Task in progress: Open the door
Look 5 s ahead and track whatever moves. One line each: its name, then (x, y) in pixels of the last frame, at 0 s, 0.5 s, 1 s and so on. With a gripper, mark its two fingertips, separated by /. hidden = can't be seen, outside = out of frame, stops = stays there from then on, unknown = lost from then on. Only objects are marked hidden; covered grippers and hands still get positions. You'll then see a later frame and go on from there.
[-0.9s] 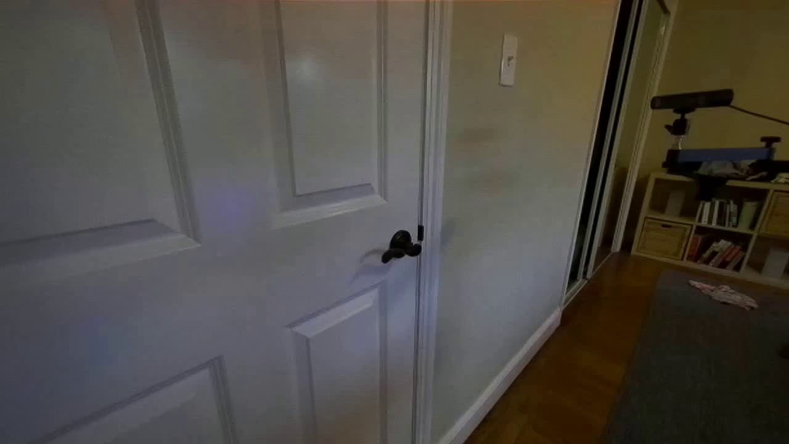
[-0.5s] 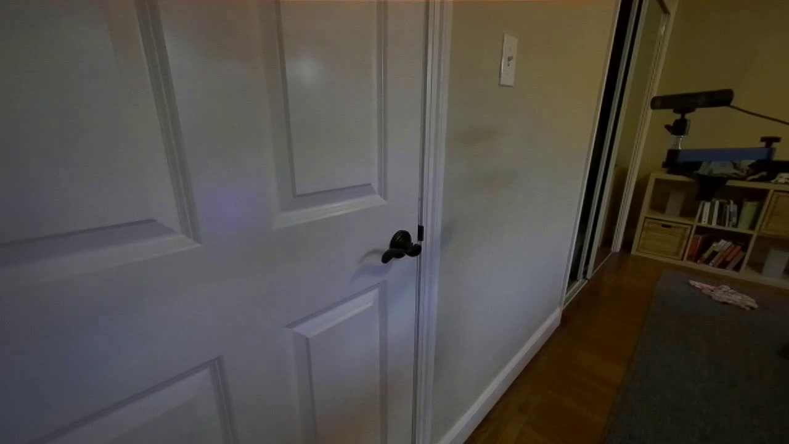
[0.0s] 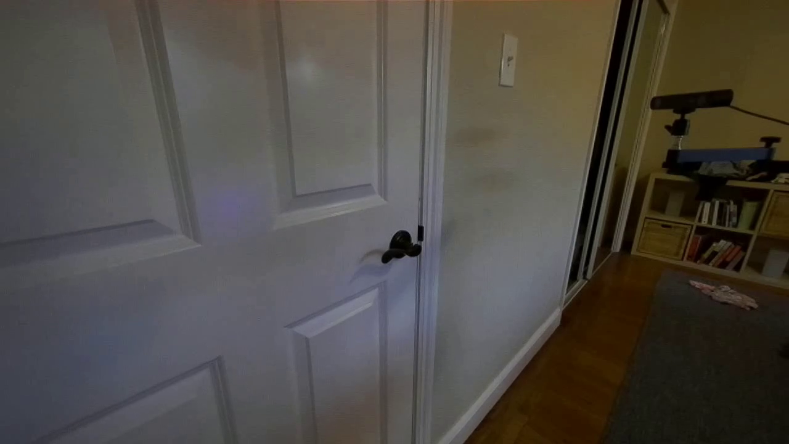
gripper: outside (677, 160)/(656, 149) (612, 176)/(584, 171) (607, 180)/(577, 174) (562, 226)/(521, 222) (507, 238)/(461, 228) (467, 238)/(423, 222) (439, 241)/(401, 222) (418, 249)/(384, 231) (406, 262)/(390, 253) (405, 263)/(391, 255)

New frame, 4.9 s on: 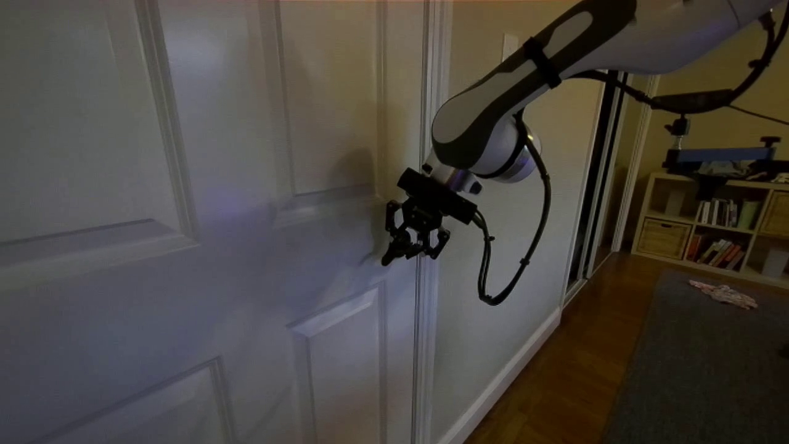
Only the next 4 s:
white paneled door with black lever handle: (211, 221) (211, 221) (211, 221) (216, 221) (224, 221) (244, 219) (267, 218) (283, 217) (292, 217)
gripper: (406, 263)/(391, 255) (405, 269)/(391, 261) (405, 277)/(394, 271) (406, 281)/(397, 275) (428, 294)/(418, 289) (466, 293)/(437, 281) (595, 297)/(537, 290) (671, 226)/(625, 232) (681, 181)/(641, 192)

